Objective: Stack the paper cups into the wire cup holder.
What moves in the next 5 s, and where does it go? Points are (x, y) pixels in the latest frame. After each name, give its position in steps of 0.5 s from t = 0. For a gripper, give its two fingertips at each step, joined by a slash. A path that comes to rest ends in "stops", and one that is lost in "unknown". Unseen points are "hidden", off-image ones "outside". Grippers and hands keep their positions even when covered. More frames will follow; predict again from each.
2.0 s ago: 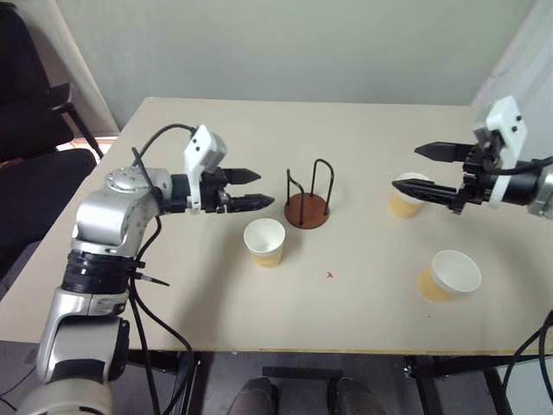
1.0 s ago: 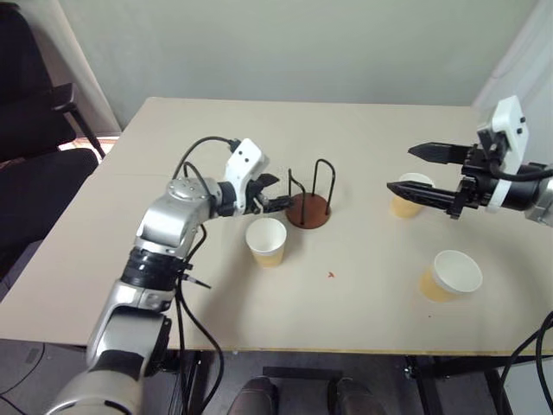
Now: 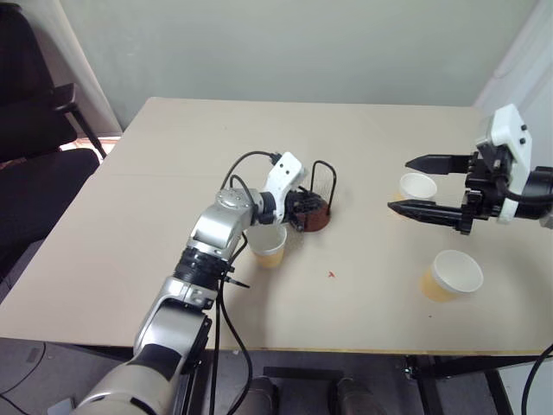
wire cup holder with wooden base: (309, 201) (309, 206) (357, 252) (361, 262) (360, 260) (360, 260) (358, 259) stops
yellow and white paper cup: (413, 195) (416, 195) (416, 195) (416, 195) (416, 195) (415, 195) (413, 194) (416, 188) (419, 183) (386, 194) (369, 218)
left gripper: (319, 199)/(322, 203) (314, 201)/(319, 207) (361, 246)/(364, 252) (351, 253)/(350, 278) (349, 228)/(347, 257) (325, 221)/(323, 249) (299, 163)/(302, 190) (291, 173)/(293, 200) (283, 182)/(284, 209) (288, 192)/(286, 219) (287, 191)/(285, 218)
right gripper: (404, 164)/(387, 204) (414, 174)/(397, 214) (440, 197)/(426, 245) (442, 197)/(427, 246) (440, 191)/(428, 238) (429, 184)/(422, 229) (419, 181)/(413, 216) (421, 184)/(413, 207) (423, 187)/(414, 199) (400, 201)/(391, 219) (380, 224)/(376, 239)

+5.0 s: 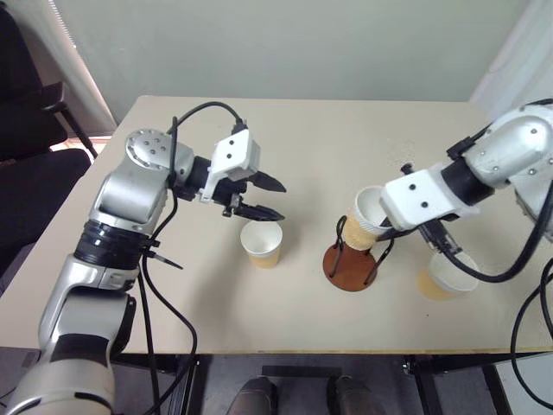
yellow and white paper cup: (369, 218) (354, 249) (354, 249) (354, 249) (354, 249) (354, 249) (358, 250) stops
yellow and white paper cup: (262, 243) (262, 243) (262, 243) (263, 240) (264, 236) (282, 214) (347, 181) (366, 205) (366, 230) (364, 243) (363, 243)
left gripper: (287, 191)/(285, 218) (268, 206)/(264, 233) (237, 230)/(226, 259) (250, 236)/(243, 256) (260, 243)/(259, 251) (276, 217)/(276, 225) (336, 179)/(337, 191) (357, 204)/(355, 215) (366, 213)/(354, 233) (386, 185)/(352, 228) (364, 182)/(336, 227)
right gripper: (380, 224)/(376, 239) (358, 218)/(375, 254) (359, 191)/(366, 233) (364, 196)/(369, 239) (376, 201)/(378, 246) (413, 210)/(413, 253) (428, 222)/(425, 265) (431, 230)/(425, 274) (432, 240)/(424, 284) (437, 256)/(427, 297) (446, 271)/(435, 300)

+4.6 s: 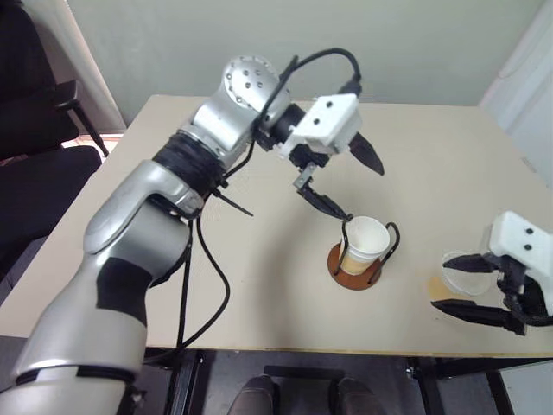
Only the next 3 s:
yellow and white paper cup: (460, 278) (458, 278) (456, 278) (448, 261) (421, 181) (382, 205) (369, 227)
left gripper: (384, 175)/(350, 220) (359, 184)/(332, 229) (334, 194)/(314, 238) (306, 202)/(290, 244) (306, 205)/(290, 247) (308, 193)/(297, 234) (311, 189)/(300, 230)
right gripper: (442, 265)/(430, 303) (448, 273)/(436, 300) (454, 282)/(442, 297) (453, 267)/(440, 279) (431, 192)/(417, 208) (391, 212)/(383, 228) (368, 218)/(372, 243)

